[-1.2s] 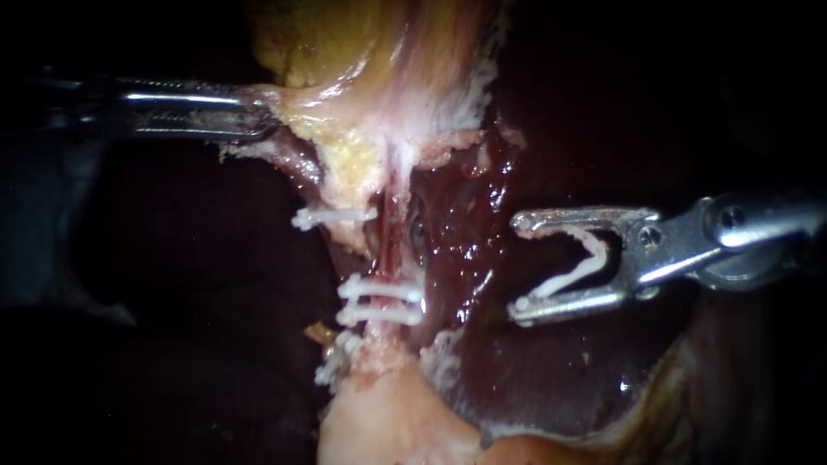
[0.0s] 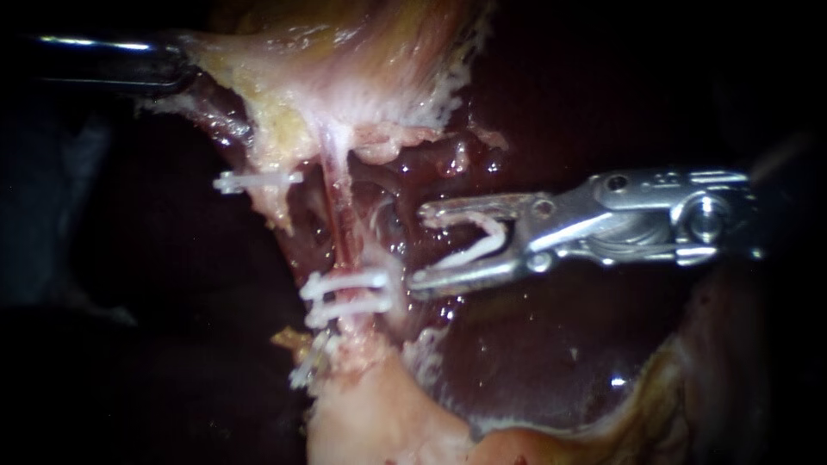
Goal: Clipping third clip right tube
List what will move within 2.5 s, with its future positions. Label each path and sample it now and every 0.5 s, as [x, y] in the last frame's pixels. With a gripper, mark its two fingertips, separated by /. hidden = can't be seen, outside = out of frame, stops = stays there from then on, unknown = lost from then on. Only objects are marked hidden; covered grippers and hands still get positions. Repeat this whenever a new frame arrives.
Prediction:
white surgical clip: [468, 240] [384, 236] [340, 230] [334, 211] [330, 209] [327, 207]
right gripper: [421, 212]/[411, 285] [339, 211]/[325, 274] [286, 206]/[278, 266] [274, 194]/[271, 246] [269, 199]/[269, 234] [265, 203]/[267, 225]

